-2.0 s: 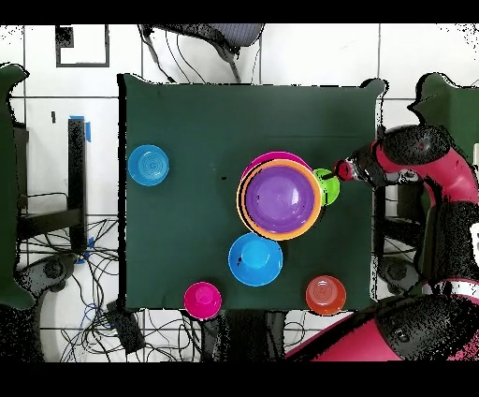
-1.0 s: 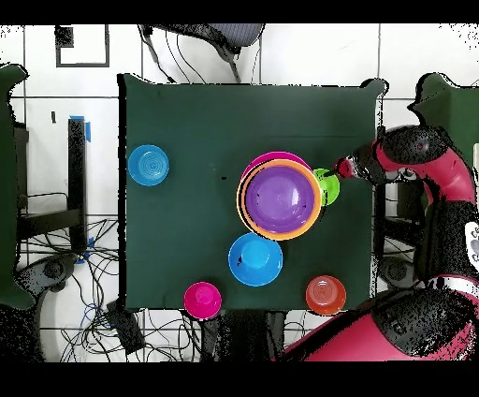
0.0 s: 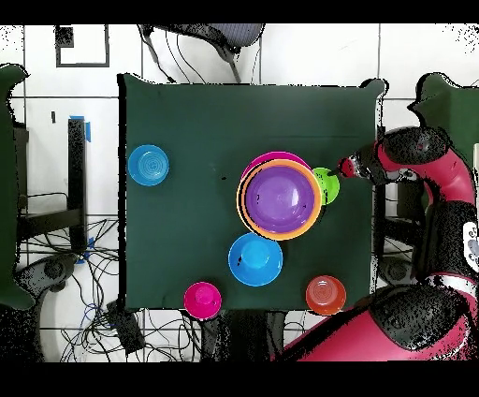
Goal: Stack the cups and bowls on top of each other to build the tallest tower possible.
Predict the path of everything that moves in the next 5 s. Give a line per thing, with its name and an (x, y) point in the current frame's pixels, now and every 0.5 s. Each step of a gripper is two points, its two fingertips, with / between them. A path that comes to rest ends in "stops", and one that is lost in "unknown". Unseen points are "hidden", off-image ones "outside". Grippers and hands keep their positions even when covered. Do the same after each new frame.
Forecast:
green bowl: (321, 186) (321, 186) (321, 186) (321, 184) (321, 183) (325, 182) (336, 177) (353, 169) (373, 161) (393, 154) (402, 153)
gripper: (332, 174)/(342, 172) (331, 175)/(341, 173) (332, 179)/(339, 177) (336, 179)/(336, 179) (336, 180)/(336, 180) (338, 179)/(338, 179) (353, 172)/(353, 172) (371, 163)/(371, 163) (390, 156)/(390, 156) (414, 145)/(414, 145) (425, 142)/(425, 142)

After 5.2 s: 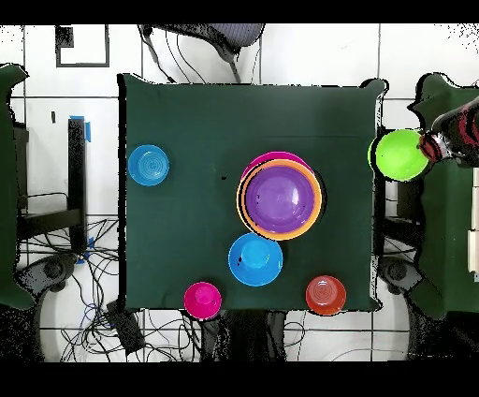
green bowl: (403, 155) (388, 165) (381, 173) (379, 181) (362, 198) (346, 212) (338, 220) (331, 226) (323, 233) (314, 239) (305, 243)
gripper: (424, 144)/(424, 144) (408, 155)/(408, 155) (401, 159)/(401, 159) (409, 166)/(409, 166) (385, 186)/(385, 186) (368, 202)/(368, 202) (359, 210)/(359, 210) (352, 217)/(352, 217) (342, 224)/(342, 224) (334, 230)/(334, 230) (325, 235)/(325, 235)

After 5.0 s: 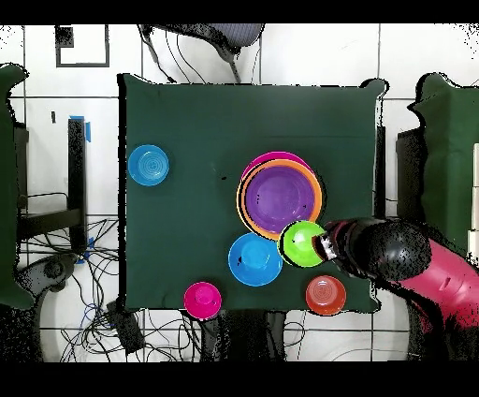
green bowl: (305, 243) (298, 242) (297, 246) (302, 235) (304, 226) (304, 219) (300, 217) (295, 214) (292, 215) (291, 213) (293, 210)
gripper: (325, 235)/(325, 235) (320, 234)/(320, 234) (317, 238)/(317, 238) (322, 226)/(322, 226) (326, 216)/(326, 216) (324, 212)/(324, 212) (319, 210)/(319, 210) (315, 206)/(315, 206) (311, 208)/(311, 208) (309, 207)/(309, 207) (311, 204)/(311, 204)

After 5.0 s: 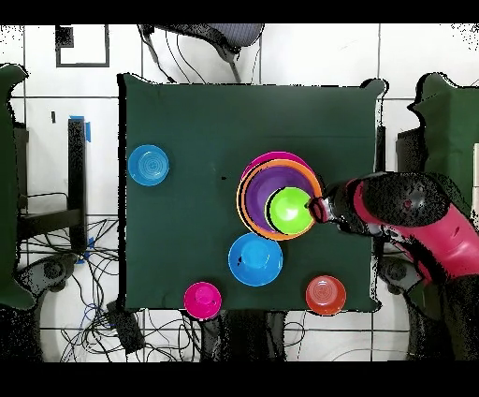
green bowl: (293, 210) (295, 203) (296, 197) (298, 190) (300, 180) (297, 177) (286, 181) (280, 185) (276, 189) (276, 192) (281, 197)
gripper: (311, 204)/(311, 204) (314, 195)/(314, 195) (316, 189)/(316, 189) (319, 182)/(319, 182) (322, 173)/(322, 173) (319, 170)/(319, 170) (307, 173)/(307, 173) (297, 180)/(297, 180) (296, 181)/(296, 181) (296, 184)/(296, 184) (300, 190)/(300, 190)

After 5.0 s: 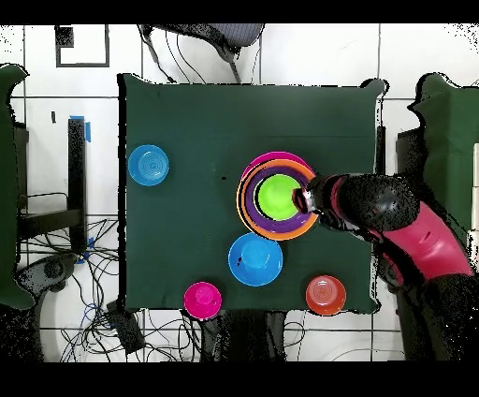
gripper: (300, 190)/(300, 190) (302, 195)/(302, 195) (304, 192)/(304, 192) (300, 192)/(300, 192) (296, 196)/(296, 196) (295, 197)/(295, 197) (295, 197)/(295, 197) (298, 200)/(298, 200) (295, 202)/(303, 199) (292, 203)/(306, 198) (293, 203)/(307, 198)

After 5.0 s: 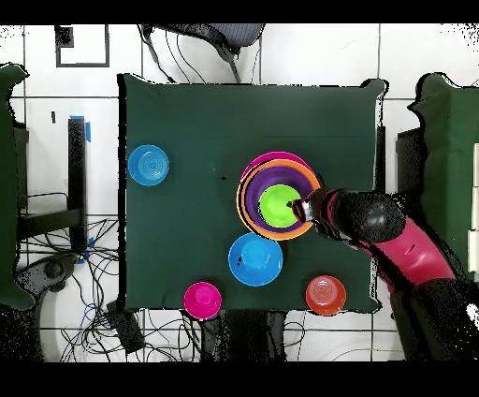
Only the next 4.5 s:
gripper: (293, 203)/(307, 198) (299, 200)/(314, 195) (299, 203)/(314, 197) (287, 200)/(302, 193) (264, 190)/(280, 182) (231, 187)/(247, 180) (204, 180)/(222, 175) (176, 166)/(195, 162) (177, 170)/(195, 167) (200, 180)/(217, 178)

